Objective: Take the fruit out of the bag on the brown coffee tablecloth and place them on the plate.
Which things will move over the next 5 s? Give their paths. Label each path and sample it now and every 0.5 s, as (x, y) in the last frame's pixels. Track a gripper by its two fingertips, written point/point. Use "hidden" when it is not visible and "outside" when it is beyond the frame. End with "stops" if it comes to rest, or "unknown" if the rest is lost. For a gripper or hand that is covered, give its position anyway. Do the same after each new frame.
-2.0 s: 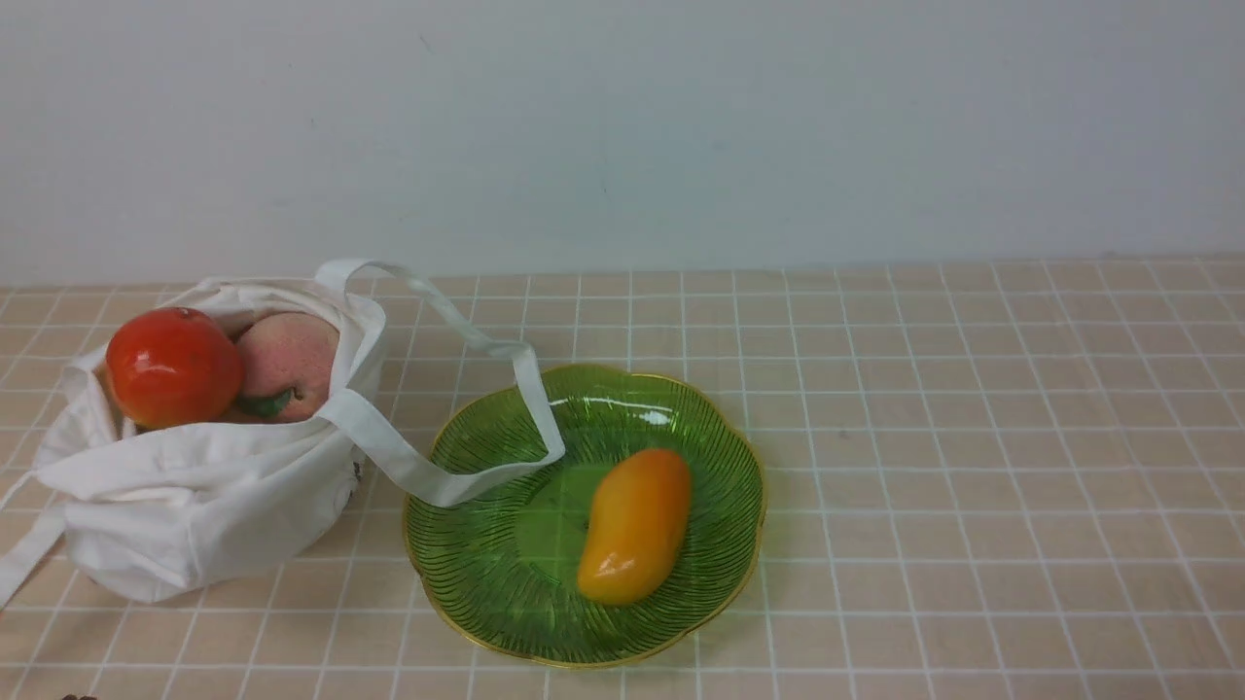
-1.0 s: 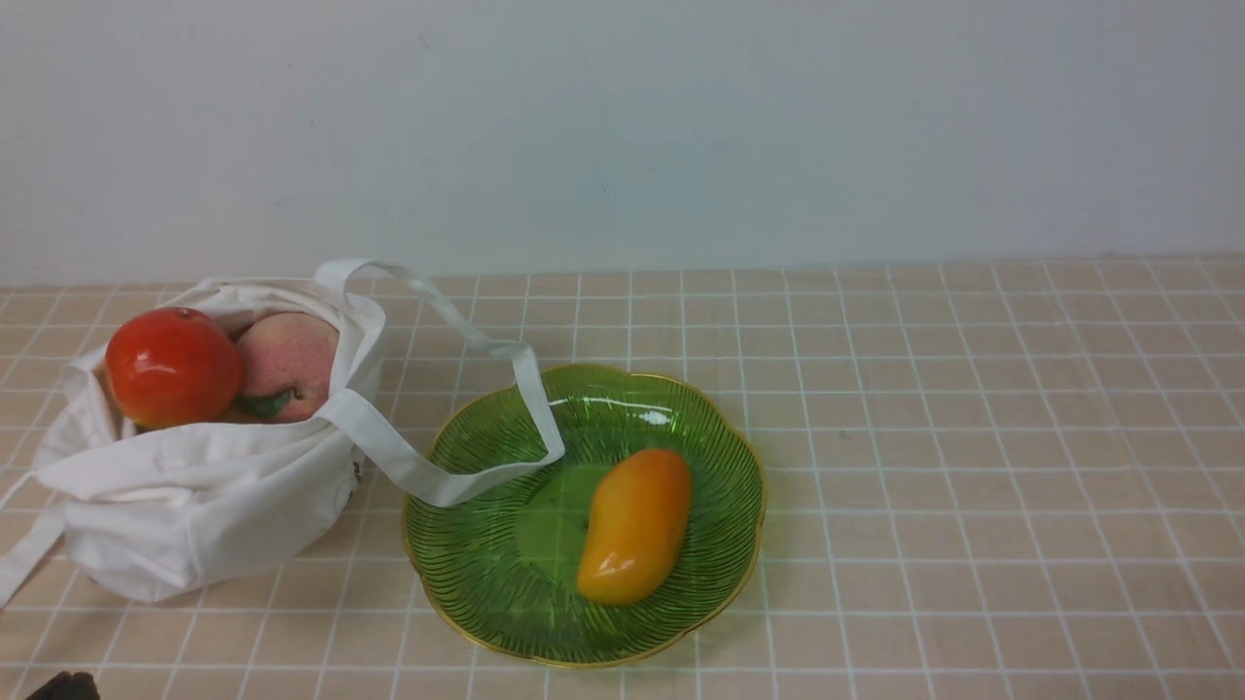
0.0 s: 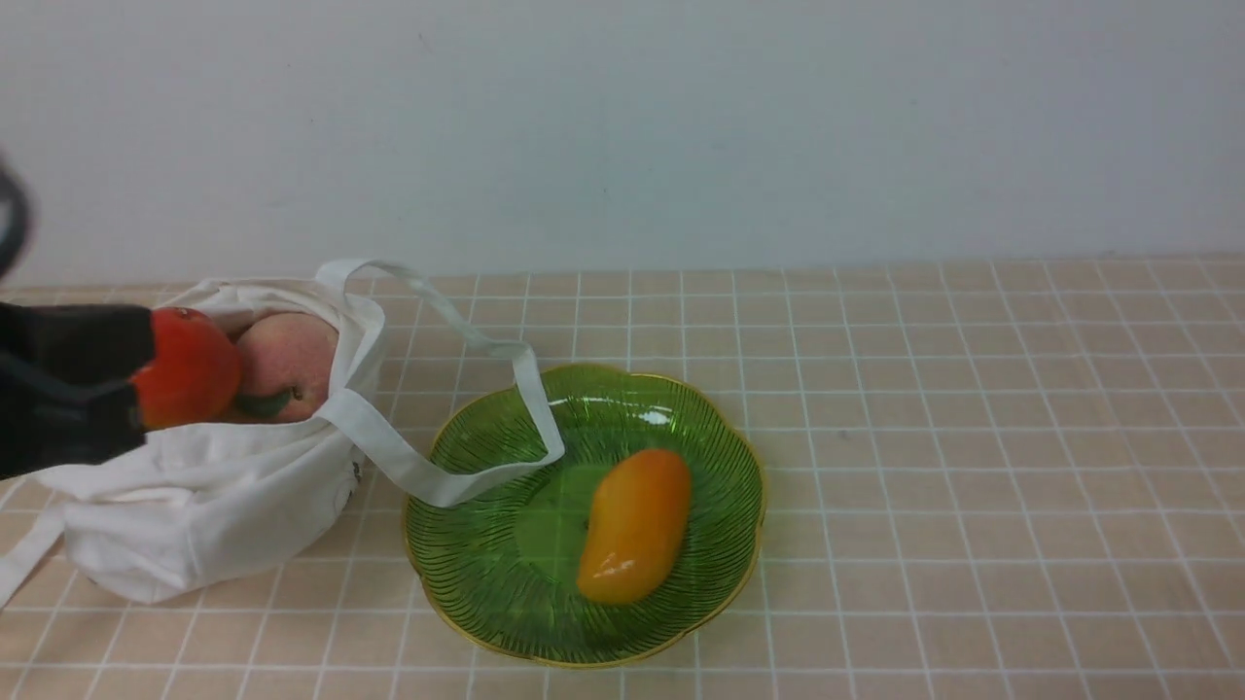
red pomegranate: (173, 369) (173, 369) (172, 371) (169, 376) (173, 401) (181, 420) (181, 420) (185, 420) (158, 422) (138, 428) (132, 447)
white cloth bag: (206, 439) (206, 439) (206, 440) (205, 441) (200, 451) (204, 467) (204, 467) (204, 467) (189, 465) (175, 471) (170, 479)
pink peach: (286, 367) (286, 367) (285, 368) (283, 369) (288, 381) (300, 404) (300, 404) (300, 404) (284, 401) (263, 401) (251, 407)
robot's left gripper: (129, 321)/(129, 321) (38, 308)/(38, 307) (123, 274)/(207, 287) (124, 309)/(222, 334) (139, 355)/(229, 376) (157, 326)/(157, 326) (125, 374)/(179, 389) (157, 377)/(240, 400) (136, 379)/(224, 411) (95, 383)/(188, 416) (92, 423)/(181, 447)

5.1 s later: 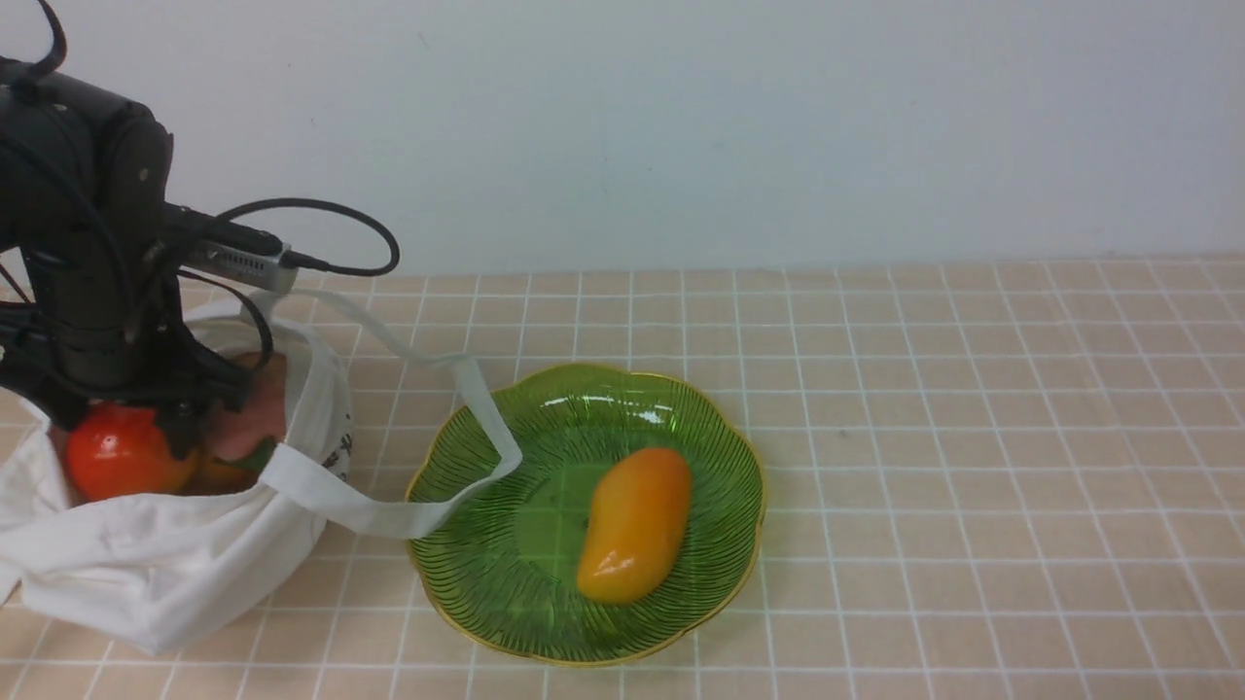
red pomegranate: (130, 451) (206, 366) (459, 383) (543, 490) (528, 517) (523, 543) (538, 549) (526, 546) (518, 547) stops
pink peach: (249, 408) (274, 410) stops
robot's left gripper: (92, 420)/(181, 444) (144, 339)/(241, 342) (421, 356)/(496, 362) (506, 456)/(572, 468) (502, 436)/(578, 453) (398, 207)/(402, 208) outside outside outside outside outside

